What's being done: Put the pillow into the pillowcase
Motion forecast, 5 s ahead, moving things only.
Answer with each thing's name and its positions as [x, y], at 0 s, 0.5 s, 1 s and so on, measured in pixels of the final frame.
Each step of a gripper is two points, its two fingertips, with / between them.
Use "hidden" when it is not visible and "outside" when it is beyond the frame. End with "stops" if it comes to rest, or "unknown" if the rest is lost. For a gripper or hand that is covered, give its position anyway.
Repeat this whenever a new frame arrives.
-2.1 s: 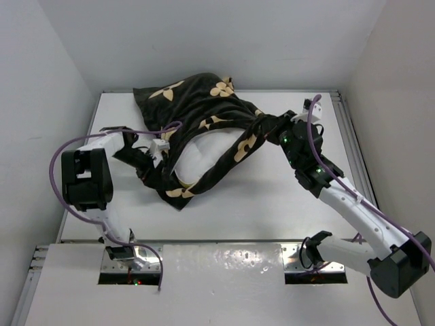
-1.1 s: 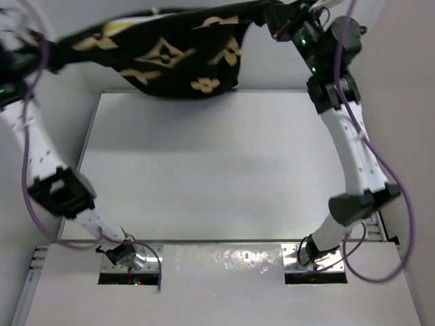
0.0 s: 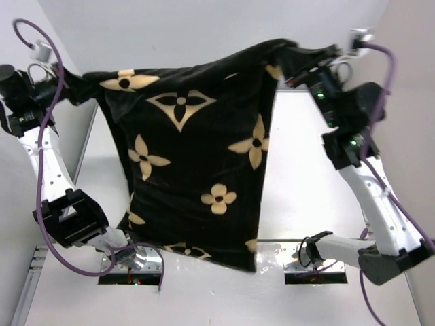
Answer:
black flower-patterned pillowcase: [196, 158] [197, 160] [202, 180] [204, 188] [206, 193] [202, 172] [194, 161] [199, 177] [195, 175] [196, 139] [197, 102]
robot's left gripper: [104, 83]/[105, 83] [122, 105]/[133, 113] [116, 94]/[117, 95] [173, 104]/[184, 126] [235, 80]/[237, 88] [172, 47]/[173, 48] [144, 92]/[145, 94] [177, 111]/[178, 112] [196, 113]/[196, 114] [195, 112]/[195, 114] outside
robot's right gripper: [276, 43]/[277, 42] [236, 54]/[237, 54] [240, 43]/[241, 42] [235, 59]/[236, 59] [232, 68]/[233, 67] [243, 63]/[244, 63] [236, 43]/[237, 43] [244, 106]/[263, 95] [228, 120]/[243, 88] [202, 115]/[208, 94] [178, 9]/[180, 8]

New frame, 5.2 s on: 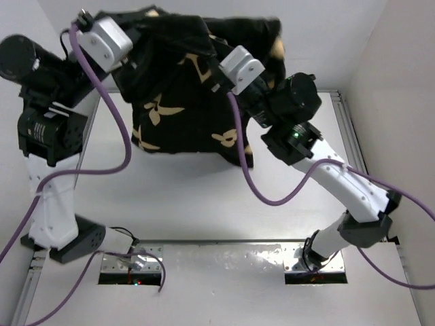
black flower-patterned pillowcase: [197, 87] [192, 84] [188, 101] [184, 125] [194, 132] [205, 120] [199, 152] [197, 183] [208, 183] [217, 190] [203, 185]
white pillow: hidden hidden hidden hidden [198, 117] hidden hidden [197, 177] [208, 178] [211, 179] [190, 172]
robot's left gripper: [151, 2]/[152, 4] [176, 76]/[177, 77] [155, 44]/[156, 46] [111, 16]/[113, 18] [163, 70]/[164, 71] [164, 29]/[165, 30] [139, 73]/[140, 74] [134, 138]/[151, 167] [130, 144]/[149, 157] [153, 141]/[167, 151] [141, 148]/[142, 149]
robot's right gripper: [197, 28]/[198, 27] [210, 90]/[210, 89] [200, 80]/[201, 79] [145, 69]/[146, 67] [200, 97]/[201, 96] [210, 36]/[211, 35] [201, 126]/[202, 124] [242, 229]/[243, 229] [275, 201]/[300, 195] [300, 170]/[329, 172] [252, 184]/[275, 179]

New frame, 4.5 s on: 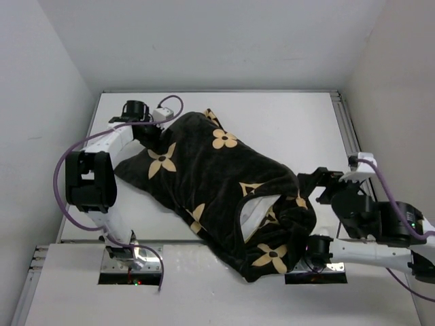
black flower-patterned pillowcase: [217, 191] [202, 184] [176, 176] [169, 177] [165, 174] [169, 173] [157, 189] [158, 184] [169, 171] [163, 180] [163, 186]
white pillow: [211, 179] [189, 171] [159, 168] [151, 170] [151, 170] hidden hidden hidden hidden hidden hidden
robot's left gripper: [155, 143]/[167, 151] [133, 148]/[134, 149] [87, 168]/[91, 168] [59, 191]/[86, 192] [81, 192]/[83, 192] [66, 133]/[67, 133] [69, 90]/[70, 90] [129, 103]/[129, 103] [143, 110]/[144, 110] [124, 115]/[144, 124] [111, 99]/[134, 104]
robot's right gripper: [299, 173]/[328, 175] [250, 181]/[272, 178] [233, 167]/[247, 166] [251, 218]/[273, 219] [246, 210]/[246, 210] [275, 124]/[276, 123] [298, 85]/[299, 85] [231, 125]/[240, 120] [241, 143]/[252, 137] [241, 177]/[257, 173] [249, 179]/[250, 179]

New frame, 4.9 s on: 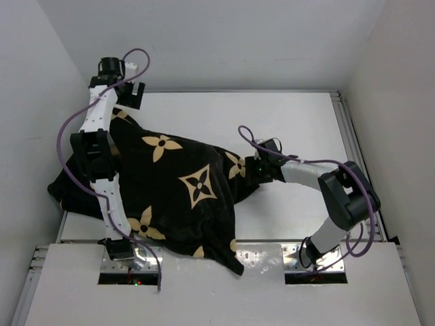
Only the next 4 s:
black flower-patterned pillowcase: [158, 189] [179, 177] [199, 164] [210, 158] [212, 159] [218, 160] stops
robot's left gripper: [115, 102]/[138, 108] [91, 107]/[115, 111] [96, 131]/[118, 131] [112, 151]/[133, 152] [132, 150]/[132, 150] [139, 145]/[140, 146] [138, 140]/[139, 140] [122, 141]/[135, 142] [71, 135]/[97, 133]
robot's right gripper: [246, 182]/[256, 181] [278, 132]/[279, 132] [272, 111]/[292, 115] [293, 178]/[315, 188] [310, 187]/[310, 187] [329, 198]/[329, 198] [331, 208]/[331, 210] [328, 175]/[343, 193] [324, 163]/[345, 179]

